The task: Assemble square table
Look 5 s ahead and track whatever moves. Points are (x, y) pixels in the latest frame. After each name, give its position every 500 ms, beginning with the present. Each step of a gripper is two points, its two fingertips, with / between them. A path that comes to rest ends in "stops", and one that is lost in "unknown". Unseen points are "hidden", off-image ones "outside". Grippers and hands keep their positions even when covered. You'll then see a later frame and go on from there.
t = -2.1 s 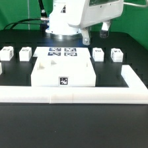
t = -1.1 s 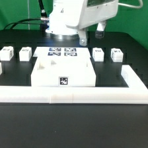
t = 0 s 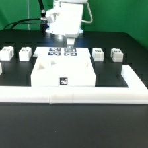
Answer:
white square tabletop: (63, 71) (63, 71) (63, 71) (63, 71) (63, 71) (76, 73) (91, 76) (98, 78) stops
gripper: (70, 49)/(69, 44) (64, 63)/(64, 56) (63, 66)/(63, 59) (63, 63)/(63, 61) (63, 63)/(63, 62) (70, 63)/(70, 63) (93, 68)/(93, 68) (93, 69)/(93, 68) (94, 72)/(92, 66) (94, 73)/(92, 65) (95, 71)/(93, 62)

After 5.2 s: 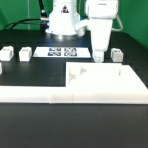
white table leg: (117, 55) (117, 55) (117, 55) (117, 55) (117, 55) (117, 55) (117, 55) (117, 55) (117, 55) (118, 55) (117, 48)
gripper: (99, 60)/(99, 53) (110, 48)/(118, 44) (112, 48)/(127, 45) (118, 49)/(138, 47) (113, 49)/(132, 49) (112, 45)/(131, 46) (112, 49)/(130, 50) (110, 53)/(128, 54) (114, 53)/(124, 54) (115, 53)/(123, 54) (114, 49)/(123, 49)

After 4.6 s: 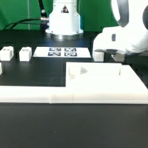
white table leg: (118, 55) (117, 46) (117, 38) (119, 37) (120, 37) (121, 37) (124, 42) (127, 51) (129, 61) (128, 64) (128, 66)
gripper: (115, 53)/(123, 54) (113, 44)/(122, 44) (113, 35)/(122, 35) (115, 30)/(126, 29) (118, 31)/(130, 29) (115, 28)/(128, 27) (112, 30)/(125, 30) (117, 48)/(129, 47) (121, 56)/(133, 54) (120, 59)/(132, 57) (120, 61)/(131, 60)

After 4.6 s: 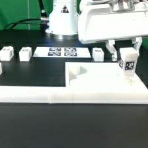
white table leg: (128, 65) (128, 66) (127, 67) (125, 67) (125, 67) (125, 67) (125, 67) (125, 67) (126, 67) (127, 67) (129, 67)
gripper: (120, 59)/(131, 58) (120, 61)/(131, 60) (120, 62)/(132, 60) (112, 62)/(138, 60) (112, 62)/(139, 60) (113, 57)/(139, 54) (114, 59)/(140, 54) (112, 63)/(139, 59) (117, 62)/(136, 60) (122, 62)/(134, 63) (124, 61)/(132, 65)

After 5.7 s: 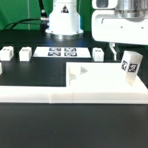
white table leg: (131, 68) (130, 68) (129, 68) (129, 68) (128, 68) (129, 68) (130, 68) (131, 68) (129, 68) (128, 68) (128, 68)
gripper: (121, 60)/outside (114, 63)/(143, 62) (120, 66)/(139, 64) (122, 65)/(135, 65) (123, 64)/(134, 67) (125, 64)/(133, 68) (117, 64)/(142, 68) (111, 65)/(140, 65) (115, 65)/(134, 65) (118, 65)/(130, 66) (122, 65)/(129, 69)

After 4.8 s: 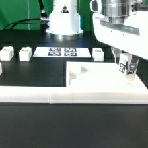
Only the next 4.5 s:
gripper: (121, 65)/(129, 68) (122, 65)/(128, 69) (120, 61)/(144, 67) (115, 62)/(144, 63) (112, 67)/(140, 65) (120, 66)/(133, 66) (119, 65)/(131, 67) (122, 64)/(129, 68) (125, 64)/(129, 69) (118, 63)/(138, 71)

